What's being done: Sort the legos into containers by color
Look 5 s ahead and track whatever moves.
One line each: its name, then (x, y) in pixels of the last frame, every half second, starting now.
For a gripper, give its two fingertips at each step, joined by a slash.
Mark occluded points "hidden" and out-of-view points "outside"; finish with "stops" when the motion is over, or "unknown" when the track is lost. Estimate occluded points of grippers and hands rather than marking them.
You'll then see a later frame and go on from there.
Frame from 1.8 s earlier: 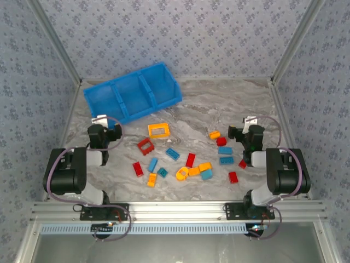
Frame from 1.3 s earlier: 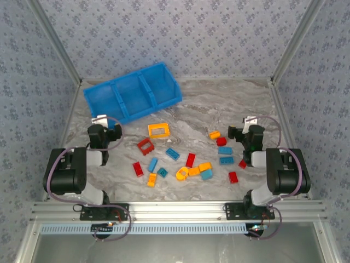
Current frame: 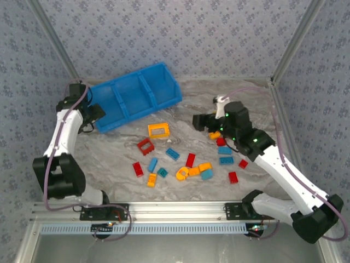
blue three-compartment bin: (133, 97) (133, 97) (134, 97) (150, 96) (170, 99) (183, 104) (181, 104) stops
red window frame lego: (145, 146) (145, 146) (145, 146) (145, 146) (145, 146) (145, 146) (145, 146) (145, 146) (145, 146) (145, 144) (144, 137)
robot's left gripper: (84, 126)/(99, 115) (91, 118)/(99, 113) (92, 116)/(96, 114) (102, 112)/(102, 112) (128, 108)/(128, 108) (137, 110)/(137, 110) (133, 109)/(133, 109) (126, 113)/(134, 111) (129, 138)/(137, 135) (134, 149)/(141, 145) (139, 149)/(139, 149)
robot's right gripper: (195, 116)/(213, 113) (173, 134)/(188, 127) (171, 135)/(187, 128) (171, 135)/(187, 128) (174, 132)/(190, 126) (176, 132)/(193, 126) (186, 132)/(203, 128) (186, 134)/(203, 130) (178, 147)/(192, 137) (174, 153)/(188, 141) (174, 152)/(188, 141)

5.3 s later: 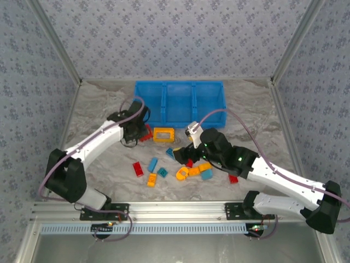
red window frame lego: (144, 133) (147, 126) (150, 118) (153, 111) (152, 113) stops
robot's left gripper: (138, 135)/(138, 135) (140, 103)/(140, 103) (146, 108)/(146, 108) (147, 110)/(148, 110) (146, 110)/(149, 110) (139, 98)/(142, 97) (129, 134)/(139, 131) (124, 148)/(133, 145) (125, 147)/(134, 144) (134, 142)/(143, 139) (130, 144)/(139, 141)
robot's right gripper: (175, 150)/(190, 139) (175, 132)/(193, 125) (166, 131)/(184, 123) (161, 134)/(178, 126) (163, 133)/(178, 127) (165, 137)/(175, 129) (161, 143)/(168, 134) (161, 144)/(167, 136) (162, 142)/(164, 140) (161, 132)/(164, 127) (159, 145)/(164, 138)

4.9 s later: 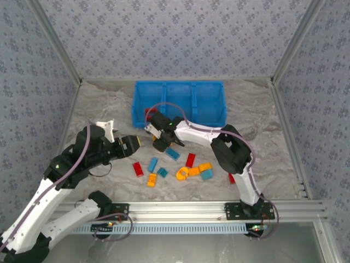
yellow window frame lego: (164, 138) (164, 138) (163, 133) (166, 125) (173, 117) (176, 113) (173, 112) stops
robot's left gripper: (131, 143)/(140, 141) (130, 144)/(139, 142) (130, 144)/(139, 141) (147, 135)/(157, 133) (159, 132)/(170, 132) (165, 135)/(177, 137) (166, 135)/(178, 137) (154, 143)/(165, 144) (142, 159)/(153, 159) (127, 170)/(140, 165) (132, 170)/(143, 165)
robot's right gripper: (159, 146)/(165, 138) (160, 144)/(162, 141) (159, 139)/(159, 139) (175, 104)/(175, 104) (172, 107)/(172, 107) (171, 110)/(172, 110) (170, 106)/(174, 107) (181, 99)/(187, 100) (183, 151)/(189, 148) (172, 175)/(179, 166) (165, 188)/(173, 173)

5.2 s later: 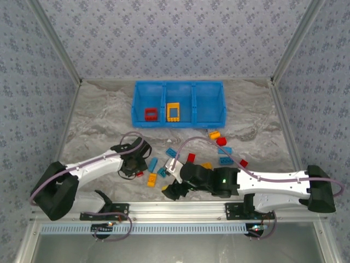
long red lego brick: (138, 169) (141, 142) (146, 106) (150, 101) stops
robot's left gripper: (134, 171)/(141, 167) (137, 148)/(142, 146) (143, 102)/(148, 101) (148, 103)/(152, 102) (146, 102)/(154, 101) (142, 93)/(152, 90) (138, 141)/(150, 141) (144, 157)/(155, 157) (170, 136)/(182, 137) (191, 130)/(204, 132) (190, 131)/(203, 133)
robot's right gripper: (163, 188)/(172, 173) (162, 177)/(172, 164) (162, 146)/(175, 136) (167, 138)/(181, 130) (177, 142)/(191, 135) (171, 153)/(182, 145) (168, 156)/(176, 149) (172, 153)/(176, 150) (201, 117)/(207, 116) (201, 110)/(207, 110) (200, 112)/(209, 112)

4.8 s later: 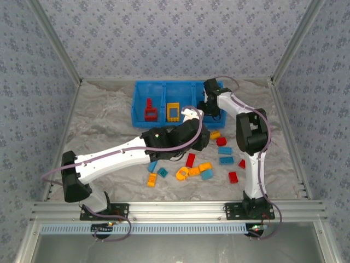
yellow lego brick: (152, 180) (152, 180) (152, 180) hidden hidden hidden hidden (183, 109) (184, 114) stops
robot's left gripper: (192, 131)/(205, 134) (183, 135)/(195, 137) (155, 155)/(167, 156) (143, 177)/(156, 178) (148, 182)/(156, 183) (156, 160)/(162, 160) (174, 116)/(180, 115) (182, 110)/(187, 109) (180, 114)/(188, 112) (159, 110)/(170, 107) (126, 156)/(136, 155)
robot's right gripper: (200, 113)/(208, 114) (204, 97)/(213, 98) (191, 136)/(199, 131) (181, 186)/(188, 173) (173, 196)/(181, 181) (174, 182)/(183, 168) (184, 135)/(199, 128) (188, 128)/(204, 123) (188, 129)/(204, 124) (177, 141)/(192, 134) (154, 157)/(166, 154)

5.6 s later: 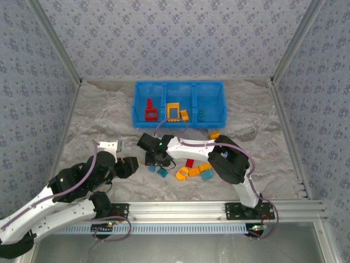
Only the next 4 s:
light blue lego brick: (153, 164) (164, 157) (202, 123) (211, 114) stops
robot's left gripper: (128, 160)/(137, 160) (133, 160)/(142, 159) (184, 135)/(196, 137) (198, 135)/(210, 137) (198, 134)/(210, 136) (192, 139)/(204, 140) (184, 155)/(196, 156) (188, 156)/(196, 157) (188, 158)/(195, 159)
robot's right gripper: (151, 162)/(161, 162) (156, 158)/(159, 159) (207, 117)/(211, 118) (210, 110)/(213, 110) (208, 112)/(216, 113) (215, 97)/(224, 99) (211, 156)/(220, 150) (204, 169)/(212, 161) (204, 169)/(212, 161)

